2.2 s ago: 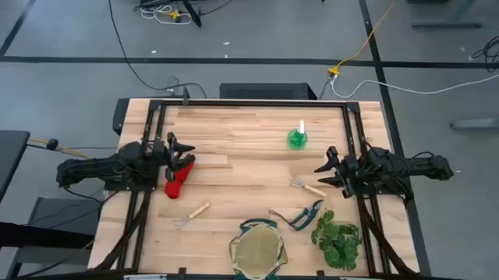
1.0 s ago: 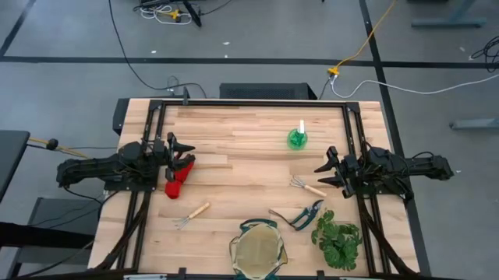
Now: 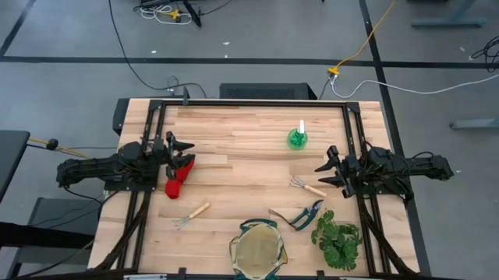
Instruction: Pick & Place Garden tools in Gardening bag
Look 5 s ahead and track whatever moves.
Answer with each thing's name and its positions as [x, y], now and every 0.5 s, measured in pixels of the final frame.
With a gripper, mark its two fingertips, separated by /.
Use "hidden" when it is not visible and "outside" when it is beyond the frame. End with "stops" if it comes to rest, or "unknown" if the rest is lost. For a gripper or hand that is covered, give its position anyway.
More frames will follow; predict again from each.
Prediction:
robot's left gripper: [195, 146]/[196, 156] [198, 146]/[197, 157] [233, 178]/[231, 190] [241, 211]/[240, 224] [242, 224]/[242, 237] [234, 231]/[237, 242] [234, 231]/[237, 242] [235, 232]/[239, 243] [235, 233]/[239, 242] [236, 236]/[238, 240] [236, 239]/[236, 239]

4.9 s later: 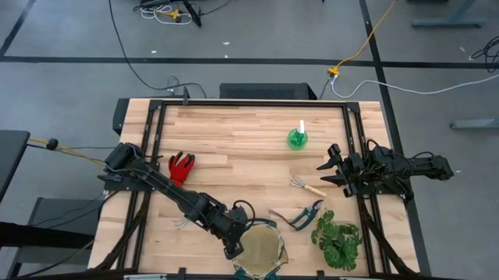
beige and green gardening bag: [259, 250] [259, 249] [254, 238] [246, 221] [246, 201] [247, 181] [250, 171] [253, 170] stops
robot's left gripper: [237, 238]/[237, 238] [238, 236]/[238, 236] [238, 217]/[238, 217] [236, 193]/[236, 193] [236, 171]/[236, 171] [240, 153]/[240, 153] [246, 155]/[246, 155] [248, 153]/[250, 155] [247, 152]/[250, 156] [246, 148]/[251, 155] [245, 145]/[250, 152]

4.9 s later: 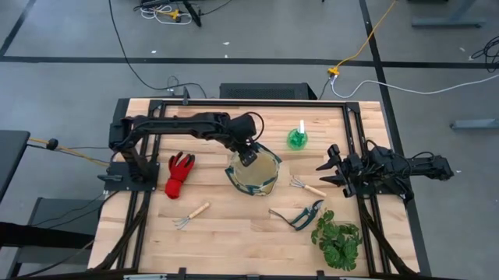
red and black glove: [179, 175] [179, 175] [179, 175] [179, 175] [179, 175] [179, 175] [179, 175] [179, 174] [181, 173] [186, 167] [195, 160]
robot's left gripper: [246, 146]/[251, 154] [233, 131]/[238, 140] [192, 144]/[200, 152] [180, 162]/[189, 169] [166, 177]/[176, 181] [167, 185]/[177, 187] [170, 186]/[179, 188] [172, 186]/[178, 188] [176, 186]/[178, 186] [180, 179]/[182, 180] [192, 171]/[194, 172]

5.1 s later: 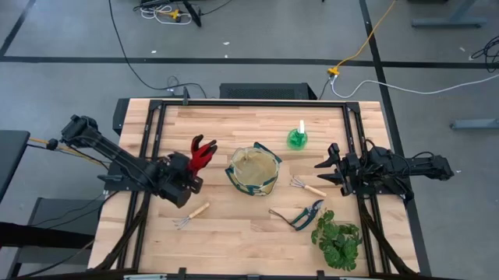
red and black glove: [197, 159] [208, 156] [220, 153] [231, 150] [246, 149] [259, 150] [267, 153] [270, 155] [269, 157] [264, 156] [264, 155]
robot's left gripper: [193, 169]/[195, 170] [203, 163]/[205, 164] [215, 161]/[216, 163] [227, 157]/[228, 160] [244, 156]/[244, 158] [257, 157]/[257, 160] [263, 161]/[263, 163] [265, 164]/[265, 166] [263, 165]/[263, 167] [260, 165]/[260, 167] [260, 164]/[260, 167]

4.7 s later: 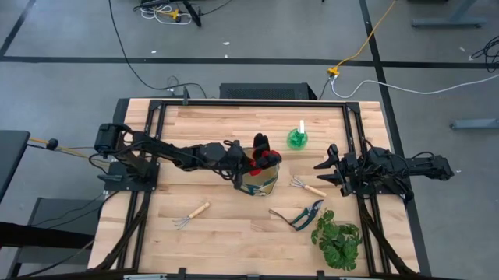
red and black glove: [264, 156] [264, 155] [264, 154] [270, 166] [268, 167] [266, 169] stops
robot's left gripper: [260, 164]/[260, 166] [260, 164]/[260, 167] [259, 163]/[260, 168] [259, 161]/[261, 171] [259, 161]/[261, 171] [260, 162]/[260, 172] [259, 160]/[259, 170] [250, 168]/[249, 177] [221, 187]/[223, 197] [197, 206]/[202, 215] [187, 216]/[193, 224]

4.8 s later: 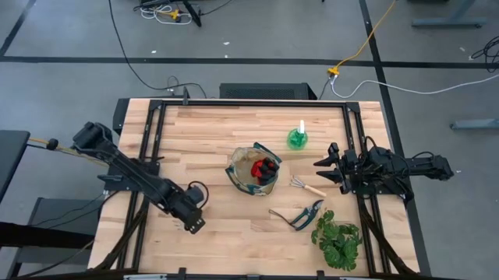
robot's left gripper: [190, 212]/[196, 220] [183, 214]/[190, 222] [182, 215]/[188, 223] [181, 215]/[187, 223] [179, 220]/[185, 228] [179, 224]/[181, 226] [180, 224]/[180, 224] [185, 223]/[186, 224] [191, 215]/[193, 218] stops

